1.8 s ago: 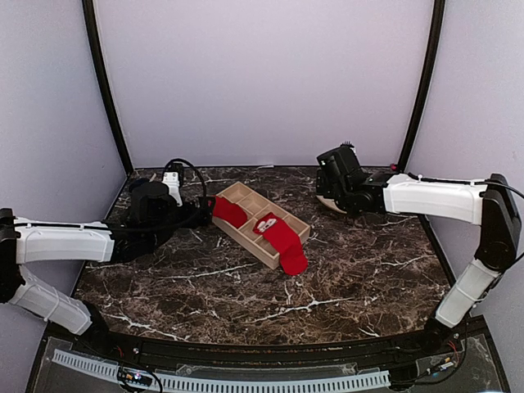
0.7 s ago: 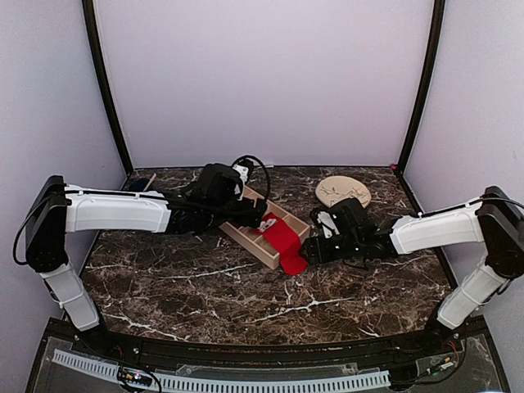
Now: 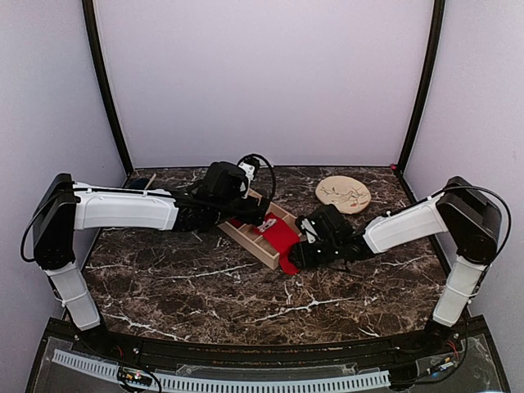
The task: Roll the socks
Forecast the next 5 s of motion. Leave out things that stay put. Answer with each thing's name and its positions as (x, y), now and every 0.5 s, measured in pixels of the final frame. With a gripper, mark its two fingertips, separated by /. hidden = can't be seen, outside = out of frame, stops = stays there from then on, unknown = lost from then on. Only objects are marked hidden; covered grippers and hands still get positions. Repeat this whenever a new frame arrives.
robot's left gripper: (239, 193)/(268, 204) (223, 206)/(252, 214) (217, 220)/(245, 227) (215, 217)/(245, 223) (223, 217)/(251, 225) (215, 212)/(242, 219) (215, 211)/(243, 217) (195, 209)/(225, 213) (176, 206)/(204, 198) (187, 218)/(207, 201) (194, 225)/(208, 202)
robot's right gripper: (288, 259)/(305, 255) (297, 259)/(302, 258) (304, 265)/(304, 265) (302, 266)/(310, 263) (280, 234)/(299, 225) (284, 235)/(301, 227) (283, 233)/(293, 229) (283, 233)/(284, 232) (284, 228)/(284, 228) stops

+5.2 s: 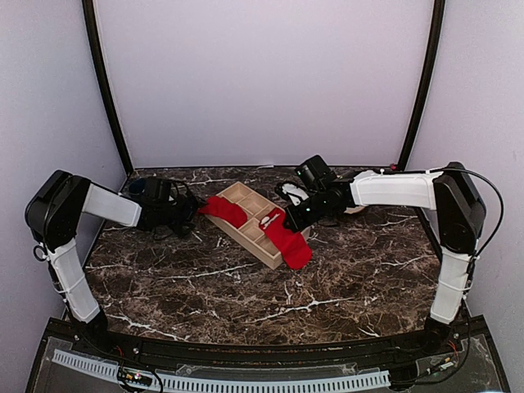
red Santa-face sock: (287, 238) (287, 238) (288, 236) (285, 240) (277, 252) (269, 276) (266, 295) (265, 300) stops
crumpled red sock: (224, 210) (224, 210) (224, 210) (214, 219) (186, 242) (172, 253) (168, 254) stops
robot's left gripper: (194, 225)/(207, 202) (198, 217)/(204, 201) (202, 208)/(204, 204) (196, 203)/(197, 202) (166, 203)/(167, 201) (151, 255)/(156, 247) (149, 261)/(160, 246) (177, 223)/(194, 214) (198, 209)/(221, 206) (198, 211)/(219, 206) (198, 214)/(217, 208)
robot's right gripper: (284, 225)/(284, 225) (284, 225)/(284, 225) (283, 224)/(283, 224) (282, 222)/(282, 222) (273, 234)/(273, 234) (260, 269)/(260, 269) (252, 287)/(261, 278) (241, 266)/(268, 248) (256, 136)/(291, 146) (259, 101)/(293, 120) (265, 94)/(297, 115)

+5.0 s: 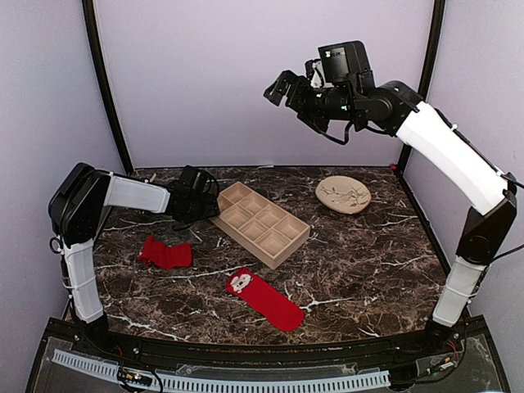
wooden compartment tray: (255, 223) (255, 223) (254, 231) (254, 228) (252, 217) (253, 205) (251, 200) (251, 197) (252, 197) (254, 198) (250, 196)
robot's left gripper: (198, 214)/(217, 208) (200, 213)/(217, 207) (203, 212)/(213, 208) (203, 212)/(212, 208) (201, 211)/(208, 206) (198, 212)/(204, 205) (196, 209)/(201, 203) (198, 207)/(202, 202) (202, 205)/(210, 194) (209, 205)/(222, 192) (228, 201)/(243, 197)
robot's right gripper: (265, 94)/(297, 115) (263, 99)/(295, 119) (264, 115)/(296, 133) (271, 182)/(303, 189) (284, 215)/(316, 219) (287, 210)/(319, 216) (284, 211)/(316, 215) (286, 208)/(318, 213) (286, 209)/(318, 213) (289, 215)/(321, 217) (295, 251)/(311, 248)

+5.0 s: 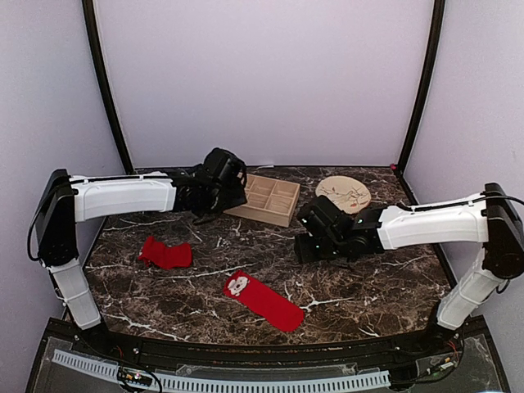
red Santa-face sock: (264, 300) (264, 300) (264, 300) (264, 300) (265, 293) (266, 286) (265, 278) (265, 271) (263, 268) stops
robot's left gripper: (226, 198)/(241, 192) (240, 250)/(250, 253) (253, 273)/(260, 277) (249, 279)/(256, 283) (243, 281)/(250, 285) (242, 283)/(250, 286) (245, 284)/(253, 288) (251, 285)/(258, 289) (259, 289)/(266, 292) (265, 291)/(273, 295) (258, 265)/(268, 269)
robot's right gripper: (295, 249)/(312, 246) (288, 288)/(288, 288) (289, 312)/(289, 312) (296, 319)/(296, 319) (299, 299)/(299, 299) (301, 275)/(301, 275) (294, 253)/(294, 253) (283, 241)/(283, 241) (268, 237)/(268, 237) (260, 240)/(263, 239) (251, 225)/(273, 213)

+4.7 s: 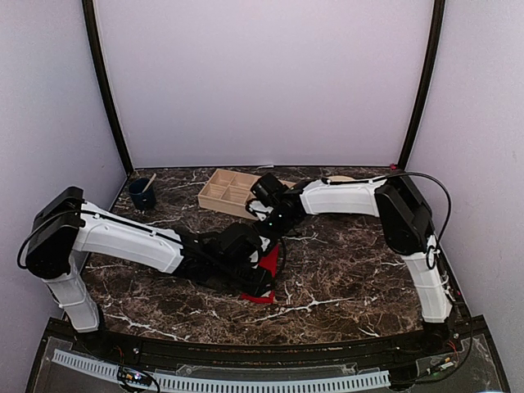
robot's left gripper: (265, 282)/(274, 286) (242, 259)/(252, 264) (215, 249)/(232, 258) (220, 276)/(231, 284) (239, 291)/(247, 300) (257, 290)/(262, 301) (239, 292)/(242, 304) (239, 295)/(240, 303) (247, 299)/(247, 307) (247, 299)/(247, 306) (244, 292)/(244, 299)
robot's right gripper: (257, 241)/(267, 235) (251, 215)/(278, 200) (248, 190)/(269, 181) (262, 268)/(279, 252) (275, 292)/(290, 275) (288, 284)/(306, 268) (304, 266)/(325, 254) (307, 261)/(328, 251) stops

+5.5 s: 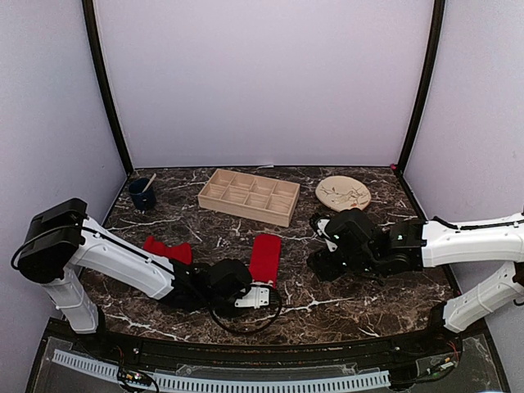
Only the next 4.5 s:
red Santa-face sock: (264, 264) (264, 263) (266, 259) (267, 259) (265, 264) (261, 272) (258, 278) (255, 280) stops
robot's left gripper: (248, 288)/(248, 295) (249, 283)/(249, 291) (252, 281)/(252, 290) (258, 284)/(259, 286) (257, 293)/(257, 293) (255, 303)/(255, 304) (251, 309)/(251, 309) (249, 310)/(249, 310) stops
robot's right gripper: (308, 261)/(329, 250) (307, 260)/(328, 249) (307, 259)/(328, 248) (308, 258)/(329, 247) (310, 257)/(331, 247) (312, 275)/(332, 262) (292, 309)/(307, 288) (272, 316)/(283, 291) (265, 317)/(273, 292) (267, 313)/(272, 289)

